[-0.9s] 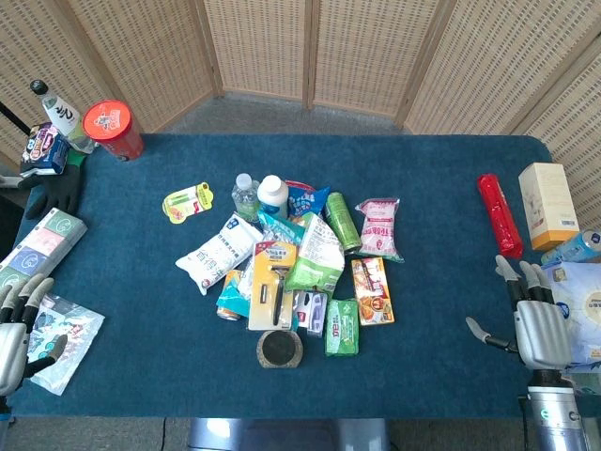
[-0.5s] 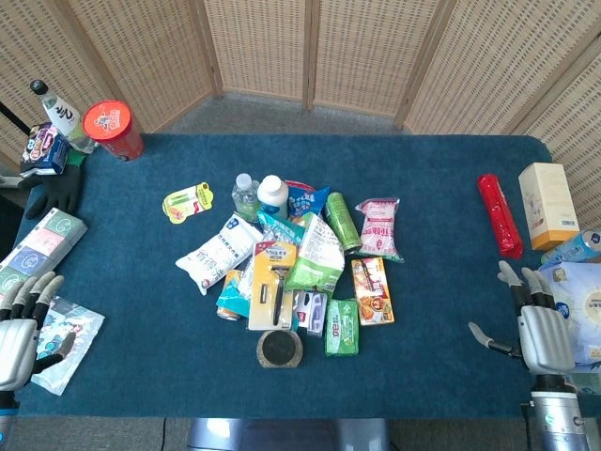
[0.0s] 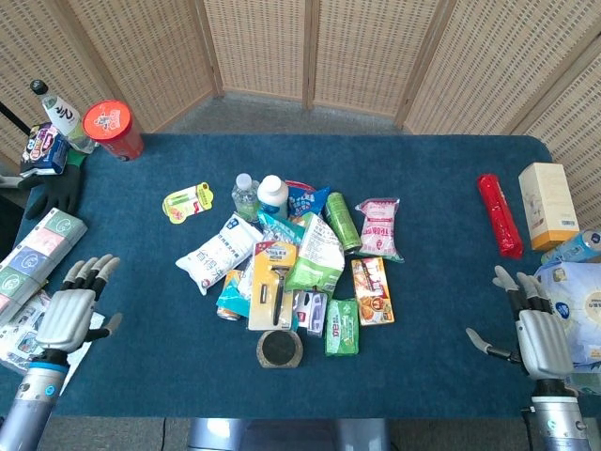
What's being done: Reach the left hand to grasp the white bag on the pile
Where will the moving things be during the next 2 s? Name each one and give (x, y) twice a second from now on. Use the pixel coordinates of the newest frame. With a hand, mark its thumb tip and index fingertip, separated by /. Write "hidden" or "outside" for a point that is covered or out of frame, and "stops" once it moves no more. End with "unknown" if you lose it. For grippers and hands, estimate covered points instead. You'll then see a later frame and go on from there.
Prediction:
white bag: (220, 253) (220, 253) (223, 250) (225, 244) (210, 241)
left robot hand: (119, 316)/(117, 259) (186, 294)/(188, 241) (206, 289)/(210, 240) (215, 280)/(219, 237) (203, 269)/(199, 228)
right robot hand: (469, 330)/(498, 268) (475, 337)/(507, 275) (482, 344)/(515, 280) (489, 348)/(524, 283) (490, 349)/(527, 284)

